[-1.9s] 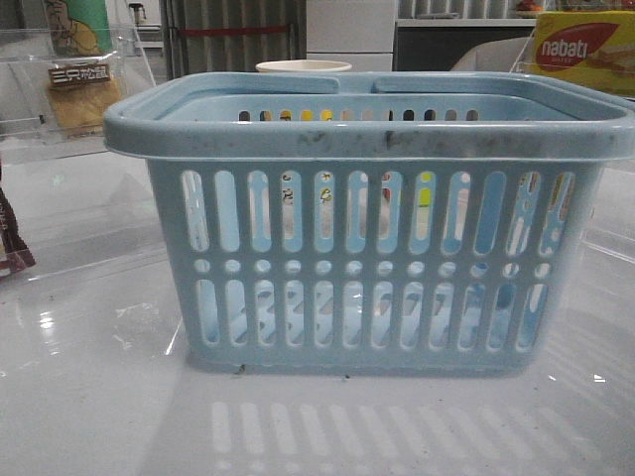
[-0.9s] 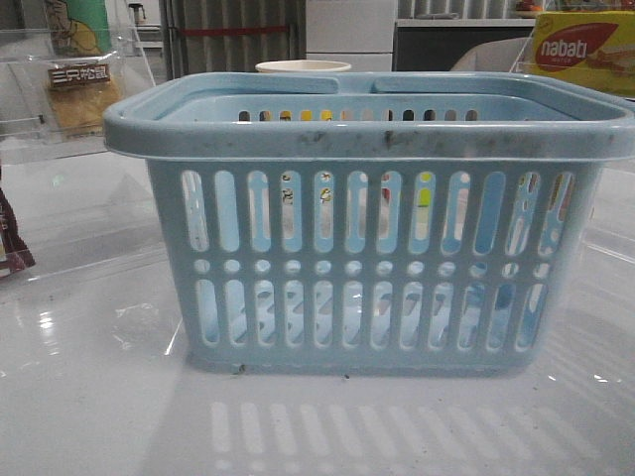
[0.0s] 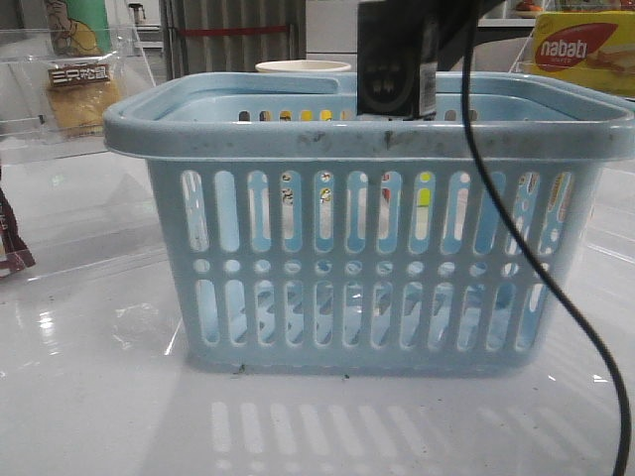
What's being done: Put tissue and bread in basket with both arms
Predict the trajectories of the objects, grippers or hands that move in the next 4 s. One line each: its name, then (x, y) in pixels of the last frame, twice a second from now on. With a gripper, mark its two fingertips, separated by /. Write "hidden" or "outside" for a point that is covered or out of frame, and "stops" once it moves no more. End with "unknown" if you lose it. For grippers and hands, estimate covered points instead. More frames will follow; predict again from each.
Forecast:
black tissue pack: (397, 59) (387, 258) (455, 277) stops
bread in clear wrapper: (83, 97) (83, 97) (83, 97) (83, 97) (83, 97) (80, 89) (73, 75) (67, 61) (62, 49)
left gripper: outside outside outside outside (48, 33)/(57, 25) (45, 29)/(54, 21) (41, 22)/(50, 15) (37, 15)/(46, 9) (33, 9)/(43, 3)
right gripper: (389, 58)/(437, 65) (349, 117)/(412, 117) outside outside outside outside outside outside outside

